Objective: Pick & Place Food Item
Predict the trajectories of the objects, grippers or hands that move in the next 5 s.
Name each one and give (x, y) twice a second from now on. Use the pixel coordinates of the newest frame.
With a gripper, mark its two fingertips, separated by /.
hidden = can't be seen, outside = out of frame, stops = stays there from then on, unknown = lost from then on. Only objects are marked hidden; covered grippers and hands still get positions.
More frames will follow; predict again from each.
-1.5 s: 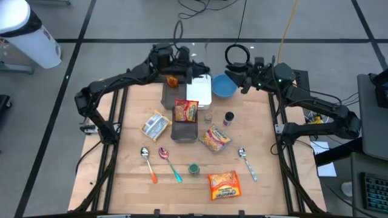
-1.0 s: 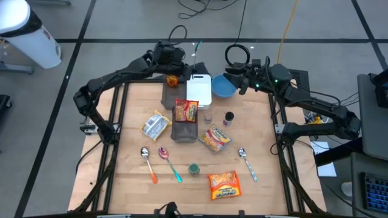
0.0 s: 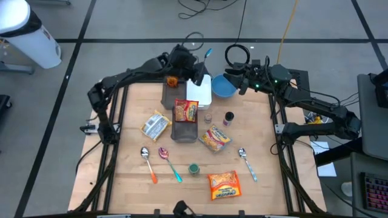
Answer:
blue metal spoon: (202, 64) (201, 72) (200, 79) (199, 83) (198, 86) (197, 88) (198, 87) (199, 87) stops
robot's left gripper: (202, 74)/(203, 75) (199, 74)/(201, 75) (195, 86)/(197, 87) (195, 92)/(196, 93) (194, 92)/(195, 92) (193, 96)/(194, 97) stops
robot's right gripper: (223, 74)/(225, 70) (223, 75)/(225, 71) (226, 68)/(229, 65) (228, 66)/(231, 63) (229, 64)/(233, 61) stops

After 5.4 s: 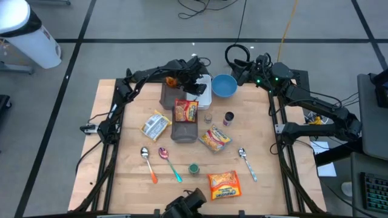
robot's left gripper: (196, 94)/(200, 95) (207, 77)/(210, 78) (200, 52)/(202, 54) (197, 44)/(198, 46) (181, 60)/(183, 64) (160, 72)/(161, 77) (153, 92)/(154, 95) (158, 111)/(159, 114) (163, 115)/(164, 117) (170, 116)/(171, 118) (175, 119)/(176, 121)
robot's right gripper: (230, 63)/(234, 60) (230, 64)/(234, 61) (229, 66)/(233, 63) (229, 66)/(233, 64) (229, 68)/(232, 67) (229, 78)/(231, 79) (230, 87)/(231, 87) (230, 87)/(231, 88) (224, 98)/(225, 97) (230, 113)/(227, 109) (219, 134)/(218, 126)

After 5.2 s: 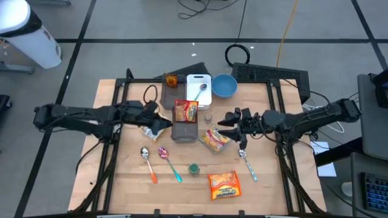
robot's left gripper: (172, 123)/(173, 125) (160, 113)/(161, 114) (151, 103)/(153, 105) (152, 106)/(154, 109) (154, 108)/(156, 111) (155, 112)/(156, 115) (156, 113)/(157, 115) (156, 114)/(156, 114) (148, 115)/(148, 115) (145, 114)/(145, 114) (144, 109)/(144, 109)
robot's right gripper: (218, 131)/(217, 124) (217, 112)/(218, 106) stops

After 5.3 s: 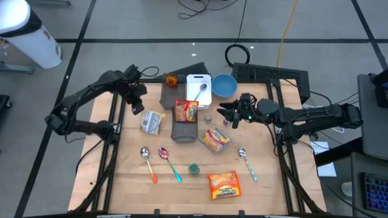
yellow and white ramen packet: (152, 122) (151, 97) (156, 98) (175, 104) (177, 103) (179, 102) (183, 101) (185, 99) (184, 99) (184, 101) (187, 104)
robot's left gripper: (143, 110)/(143, 110) (144, 95)/(144, 95) (151, 86)/(151, 86) (167, 91)/(167, 91) (174, 90)/(174, 90) (180, 90)/(180, 90) (182, 88)/(182, 88) (182, 89)/(182, 89) (183, 90)/(183, 90) (184, 89)/(184, 90) (178, 73)/(179, 80)
robot's right gripper: (217, 109)/(219, 105) (217, 109)/(219, 104) (213, 107)/(214, 101) (191, 105)/(194, 95) (186, 105)/(189, 95) (186, 104)/(190, 94) (187, 101)/(191, 93) (188, 99)/(190, 95) (189, 98)/(189, 97) (189, 98)/(189, 98) (192, 99)/(192, 99)

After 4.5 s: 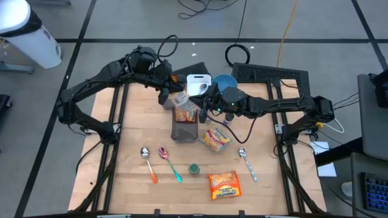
yellow and white ramen packet: (184, 101) (187, 104) (198, 81) (194, 93) (190, 105) (188, 113) (187, 115) (187, 116) (186, 110) (185, 105) (184, 100)
robot's left gripper: (184, 89)/(184, 90) (178, 73)/(179, 80) (160, 70)/(162, 77) (169, 76)/(170, 83) (181, 98)/(180, 104) (185, 99)/(184, 106) (189, 104)/(188, 110) (187, 105)/(187, 108) (187, 106)/(187, 106) (185, 99)/(185, 99) (181, 90)/(181, 90)
robot's right gripper: (189, 98)/(189, 98) (192, 99)/(192, 99) (200, 79)/(200, 79) (190, 100)/(190, 100) (188, 105)/(188, 105) (188, 109)/(188, 109) (187, 110)/(187, 110) (188, 110)/(188, 110) (188, 110)/(188, 110) (192, 100)/(191, 94) (202, 85)/(205, 78)

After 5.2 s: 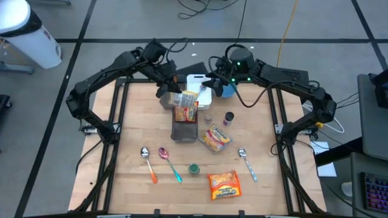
yellow and white ramen packet: (183, 99) (186, 104) (188, 106) (186, 107) (186, 112) (187, 114) (186, 116) stops
robot's left gripper: (182, 93)/(182, 93) (184, 97)/(184, 97) (187, 100)/(187, 100) (185, 100)/(185, 100) (184, 106)/(184, 106) (186, 109)/(186, 109) (185, 111)/(185, 111) (184, 109)/(184, 109) (184, 108)/(184, 108) (183, 105)/(184, 108) (182, 87)/(183, 90)
robot's right gripper: (202, 84)/(205, 77) (205, 90)/(208, 86) (217, 95)/(219, 92) stops

